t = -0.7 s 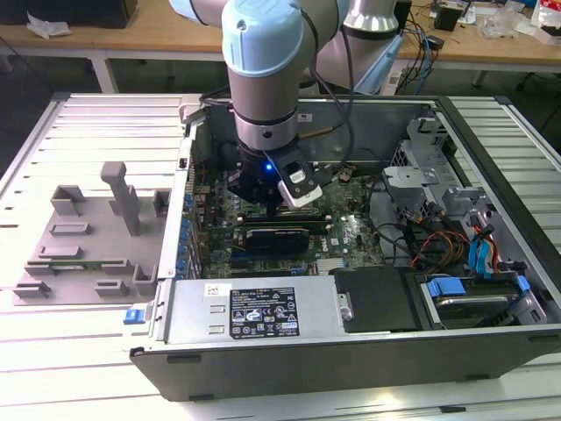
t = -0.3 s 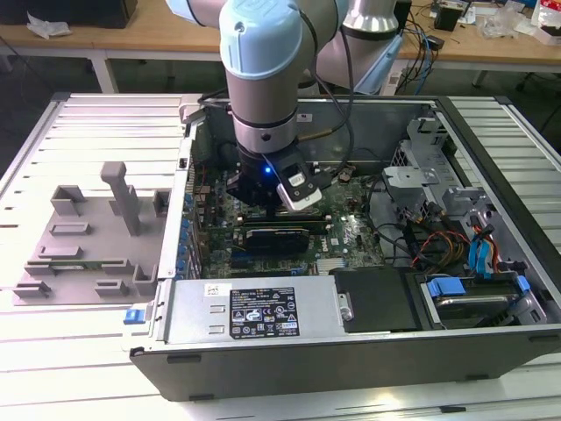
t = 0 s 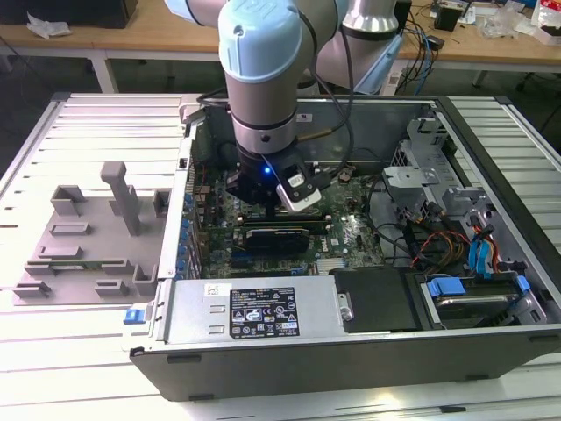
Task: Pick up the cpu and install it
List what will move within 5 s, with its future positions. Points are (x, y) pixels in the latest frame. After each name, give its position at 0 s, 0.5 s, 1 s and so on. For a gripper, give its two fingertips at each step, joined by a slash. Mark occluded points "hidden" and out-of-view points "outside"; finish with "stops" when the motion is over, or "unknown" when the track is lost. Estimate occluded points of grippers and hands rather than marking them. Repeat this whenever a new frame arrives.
gripper: (271, 214)/(271, 214) (271, 213)/(270, 213) (270, 212)/(270, 212) (267, 213)/(266, 213) (266, 213)/(265, 213) (265, 213)/(264, 213) (264, 212)/(263, 212) (264, 212)/(263, 212) (265, 203)/(265, 203) (279, 201)/(279, 201) (288, 194)/(288, 194)

